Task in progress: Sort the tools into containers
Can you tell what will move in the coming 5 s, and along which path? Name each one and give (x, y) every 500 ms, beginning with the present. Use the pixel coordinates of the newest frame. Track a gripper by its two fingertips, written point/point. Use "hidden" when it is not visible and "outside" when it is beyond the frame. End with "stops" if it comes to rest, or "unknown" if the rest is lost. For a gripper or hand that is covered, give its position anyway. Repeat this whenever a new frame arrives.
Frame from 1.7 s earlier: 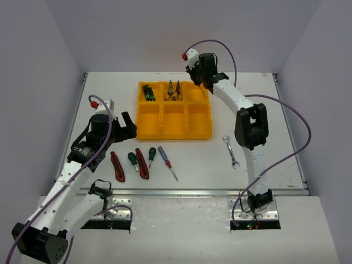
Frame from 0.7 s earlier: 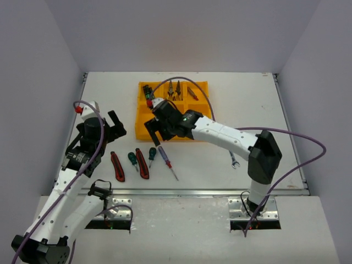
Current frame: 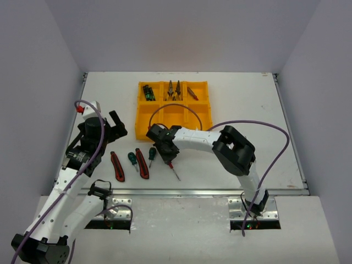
long blue-handled screwdriver: (169, 163) (189, 123) (193, 95) (191, 78) (194, 87) (195, 91) stops
stubby green screwdriver: (151, 156) (151, 156) (151, 156) (151, 156) (151, 156) (151, 156) (151, 156) (151, 156) (152, 156) (158, 156) (172, 143)
robot's left gripper: (102, 131)/(122, 125) (102, 131)/(122, 125) (103, 131)/(123, 124) (104, 131)/(124, 125) (104, 130)/(124, 125) (103, 131)/(123, 125) (90, 135)/(109, 124) (86, 137)/(105, 124) (89, 135)/(108, 124) (91, 134)/(110, 124) (92, 134)/(111, 124)
robot's right gripper: (168, 161)/(169, 160) (182, 140)/(184, 139) (194, 77)/(195, 76) (189, 74)/(191, 73) (192, 88)/(197, 85) (191, 66)/(209, 60) (161, 124)/(180, 119) (149, 151)/(167, 149) (149, 157)/(159, 156) (153, 154)/(156, 154) (166, 150)/(170, 149)

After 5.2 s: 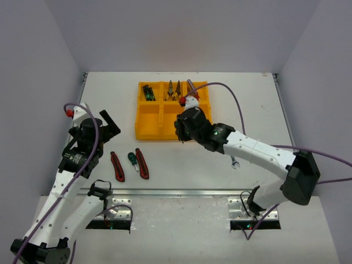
stubby green screwdriver: (181, 131) (203, 117) (198, 116) (197, 115) (197, 118) (196, 118) (196, 118) hidden (196, 117) stops
stubby green screwdriver: (133, 161) (133, 161) (133, 161) (133, 161) (133, 161) (132, 161) (135, 159) (187, 120) (204, 118) (201, 124) (201, 124)
robot's left gripper: (92, 134)/(112, 124) (94, 133)/(113, 124) (97, 132)/(116, 123) (76, 141)/(92, 124) (68, 148)/(81, 128) (70, 144)/(85, 125) (72, 142)/(88, 124) (89, 134)/(108, 123) (99, 131)/(119, 123) (104, 131)/(124, 124) (106, 130)/(126, 124)
robot's right gripper: (178, 132)/(181, 131) (201, 118)/(204, 117) (187, 118)/(204, 112) (137, 151)/(150, 144) (126, 160)/(135, 155) (127, 160)/(133, 157) (129, 160)/(133, 158) (179, 119)/(183, 118) (198, 116)/(203, 114) (197, 111)/(215, 106) (221, 148)/(236, 145)

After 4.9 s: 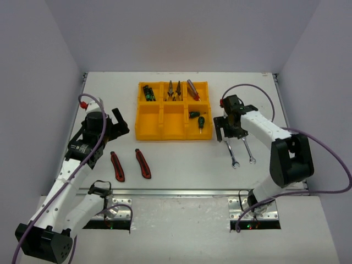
large silver wrench: (231, 152) (231, 152) (231, 152) (230, 152) (226, 151) (204, 133) (175, 115) (174, 119) stops
robot's left gripper: (105, 130)/(125, 124) (108, 130)/(127, 125) (109, 130)/(129, 125) (110, 130)/(130, 125) (110, 130)/(129, 125) (109, 130)/(129, 125) (109, 129)/(129, 124) (109, 129)/(129, 124) (108, 129)/(128, 124) (112, 129)/(132, 125) (113, 129)/(133, 126)
robot's right gripper: (220, 140)/(237, 138) (224, 151)/(232, 149) (225, 150)/(232, 150) (230, 150)/(230, 150) (227, 150)/(227, 150) (208, 136)/(208, 136) (172, 110)/(172, 109) (168, 114)/(175, 110) (204, 108)/(217, 103) (238, 149)/(249, 149) (243, 150)/(243, 150)

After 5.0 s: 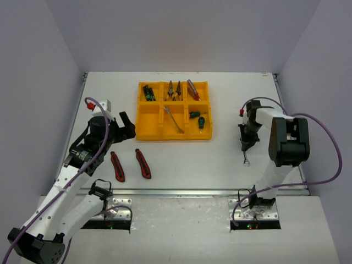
small silver wrench: (244, 152) (227, 142) (184, 117) (172, 119) stops
red and black utility knife: (144, 164) (144, 164) (144, 164) (144, 164) (144, 164) (144, 164) (148, 162) (152, 147) (150, 136) (148, 125) (147, 114)
robot's left gripper: (113, 129)/(133, 126) (112, 129)/(132, 126) (112, 130)/(132, 126) (110, 130)/(131, 126) (96, 135)/(115, 126) (85, 136)/(103, 123) (87, 136)/(106, 123) (137, 136)/(149, 129) (155, 132)/(156, 132) (142, 116)/(144, 115) (140, 105)/(142, 104)
robot's right gripper: (243, 150)/(243, 150) (229, 142)/(229, 142) (190, 118)/(190, 118) (168, 112)/(173, 110) (146, 126)/(162, 116) (141, 165)/(156, 155) (146, 163)/(150, 161) (149, 149)/(153, 146) (153, 143)/(158, 140) (162, 136)/(181, 127) (190, 133)/(210, 126)

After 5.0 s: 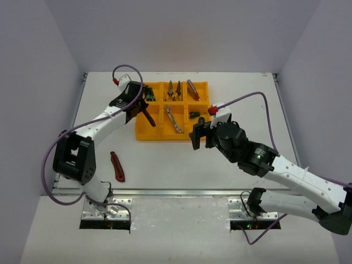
red and black utility knife: (147, 114) (149, 121) stops
red and black utility knife: (118, 167) (118, 167) (118, 167) (118, 167) (122, 163) (128, 135) (138, 115) (147, 113) (147, 115) (145, 119) (145, 119)
robot's left gripper: (140, 105)/(142, 104) (129, 108)/(146, 99) (111, 156)/(126, 145) (109, 170)/(123, 159) (117, 163)/(120, 160) (120, 136)/(123, 133) (136, 110)/(139, 107) (143, 108)/(146, 105) (140, 110)/(143, 107) (137, 116)/(149, 105) (125, 97)/(141, 85)
robot's right gripper: (190, 134)/(210, 126) (192, 137)/(212, 130) (191, 143)/(210, 135) (190, 148)/(208, 139) (190, 147)/(208, 139) (196, 140)/(216, 133) (200, 139)/(220, 133) (201, 140)/(220, 134) (201, 140)/(220, 134) (200, 141)/(220, 134) (207, 136)/(227, 130)

